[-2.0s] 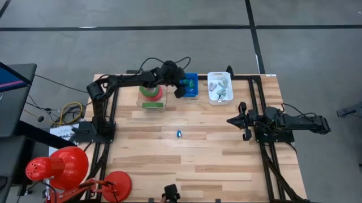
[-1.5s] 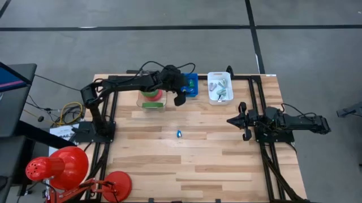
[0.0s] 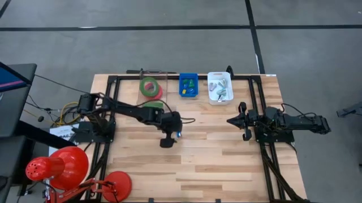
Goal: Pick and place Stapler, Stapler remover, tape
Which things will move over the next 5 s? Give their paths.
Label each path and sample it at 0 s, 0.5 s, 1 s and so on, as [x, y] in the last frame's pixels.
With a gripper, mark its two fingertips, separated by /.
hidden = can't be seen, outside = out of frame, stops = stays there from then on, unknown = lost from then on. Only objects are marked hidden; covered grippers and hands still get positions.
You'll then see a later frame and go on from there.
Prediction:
small blue staple remover: [179, 134] [179, 134] [179, 134] [179, 134] [179, 134] [179, 134] [179, 134] [179, 134] [179, 132] [179, 123] [178, 107]
robot's left gripper: [179, 130]/[177, 142] [178, 130]/[176, 143] [181, 127]/[179, 140] [181, 126]/[180, 138] [180, 127]/[179, 140] [180, 128]/[178, 141] [179, 131]/[178, 140] [179, 132]/[178, 139] [179, 132]/[178, 138] [180, 121]/[180, 127] [178, 104]/[179, 110]

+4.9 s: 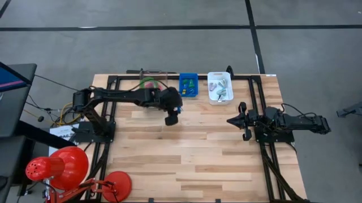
small blue staple remover: [179, 109] [175, 95] [179, 83] [182, 71] [186, 77] [186, 85] hidden hidden [186, 86] stops
robot's left gripper: [179, 107]/[180, 113] [176, 93]/[177, 99] [176, 79]/[178, 85] [183, 70]/[186, 75] [187, 73]/[190, 79] [187, 75]/[190, 82] [188, 75]/[192, 84] [193, 90]/[194, 95] [186, 109]/[186, 112] [169, 119]/[169, 122] [159, 123]/[158, 123]

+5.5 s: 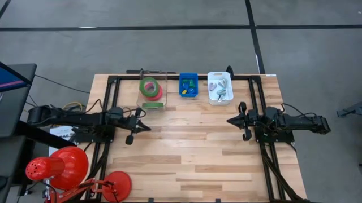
robot's left gripper: [151, 130]/[151, 130] [150, 128]/[150, 128] [146, 128]/[146, 128] [144, 128]/[144, 128] [143, 128]/[143, 128] [140, 127]/[140, 127] [141, 127]/[141, 128] [142, 121]/[142, 121] [142, 117]/[142, 117] stops

